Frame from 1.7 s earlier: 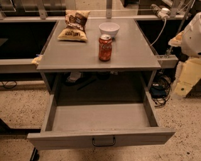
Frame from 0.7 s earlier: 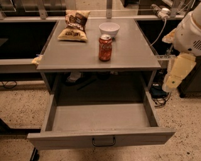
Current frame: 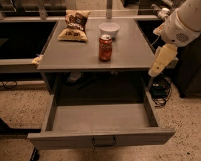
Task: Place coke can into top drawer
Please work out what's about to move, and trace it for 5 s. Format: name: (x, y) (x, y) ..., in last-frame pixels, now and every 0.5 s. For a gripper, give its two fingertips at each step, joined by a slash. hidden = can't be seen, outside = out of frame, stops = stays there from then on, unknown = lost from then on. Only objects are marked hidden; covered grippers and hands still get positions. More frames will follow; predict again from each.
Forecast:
robot gripper: (152, 75)/(153, 64) (142, 64)/(143, 55) (133, 59)/(134, 51) (124, 58)/(126, 49) (116, 56)/(118, 47) (108, 55)/(110, 46) (102, 55)/(104, 45) (98, 53)/(100, 43) (98, 51)/(99, 41) stops

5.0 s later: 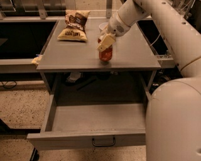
red coke can: (105, 48) (109, 53) (113, 59) (118, 65) (121, 71) (122, 76) (122, 80) (122, 86) (122, 92) (122, 100) (122, 103)
robot gripper: (97, 50)/(99, 41) (101, 55)/(102, 45) (105, 61)/(106, 49) (109, 68)/(110, 54) (112, 74)/(114, 59) (114, 79)/(116, 65) (114, 83)/(116, 70) (115, 88)/(116, 76) (116, 95)/(116, 83) (116, 104)/(116, 91) (116, 107)/(116, 94)

